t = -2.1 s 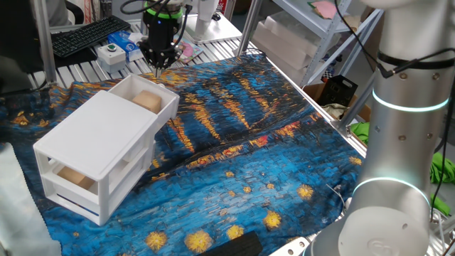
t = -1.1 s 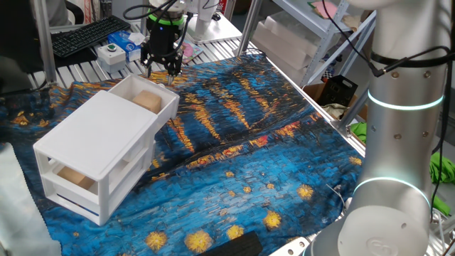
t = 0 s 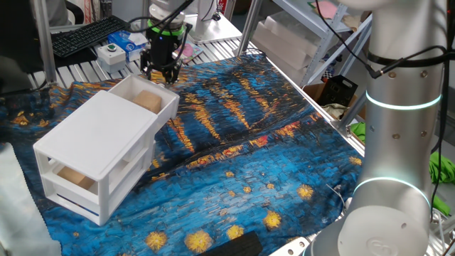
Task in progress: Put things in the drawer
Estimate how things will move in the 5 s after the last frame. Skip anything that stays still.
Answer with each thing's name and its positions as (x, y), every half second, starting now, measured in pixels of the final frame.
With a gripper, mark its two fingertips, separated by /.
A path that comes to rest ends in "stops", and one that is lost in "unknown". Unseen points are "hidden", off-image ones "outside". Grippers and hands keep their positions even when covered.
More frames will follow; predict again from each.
gripper: (149, 83)/(166, 90) (151, 87)/(163, 91) (152, 87)/(162, 91) (153, 88)/(160, 90) (153, 88)/(160, 91) (152, 88)/(159, 91) (151, 89)/(158, 92) (150, 92)/(157, 95) stops

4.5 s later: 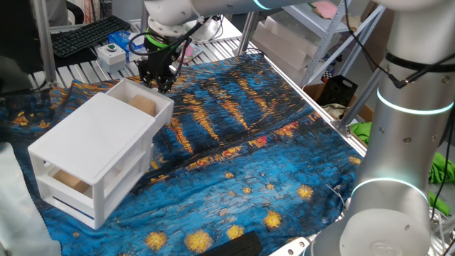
white plastic drawer: (128, 118) (128, 118) (127, 119) (126, 120) (125, 121) (123, 123) (122, 125) (121, 126) (120, 128) (119, 129) (118, 131)
gripper: (149, 93)/(156, 96) (149, 94)/(156, 97) (149, 94)/(156, 97) (148, 94)/(155, 98) (147, 95)/(154, 99) (146, 97)/(153, 100) (145, 98)/(152, 102) (145, 99)/(152, 103) (144, 101)/(151, 105) stops

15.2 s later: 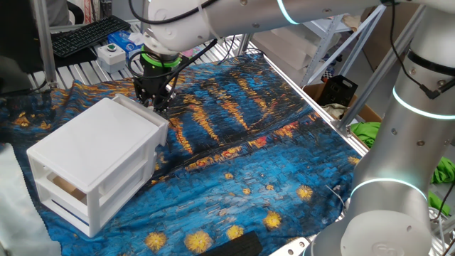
white plastic drawer: (115, 139) (115, 139) (114, 139) (112, 142) (110, 143) (108, 145) (107, 146) (105, 148) (102, 151) (100, 153) (98, 154)
gripper: (146, 111)/(153, 115) (146, 111)/(153, 115) (146, 111)/(153, 115) (145, 113)/(152, 117) (144, 114)/(151, 118) (143, 115)/(150, 119) (142, 117)/(149, 121) (142, 118)/(149, 122) (142, 119)/(149, 123) stops

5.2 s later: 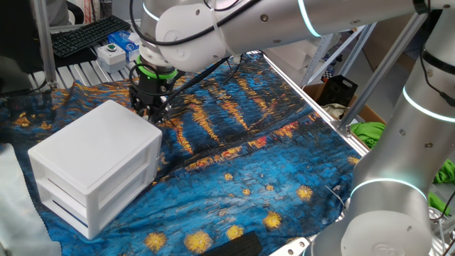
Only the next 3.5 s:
gripper: (141, 121)/(147, 126) (141, 121)/(147, 126) (140, 121)/(148, 126) (136, 118)/(152, 128) (129, 113)/(161, 126) (131, 112)/(163, 121) (137, 111)/(166, 115) (142, 111)/(170, 110)

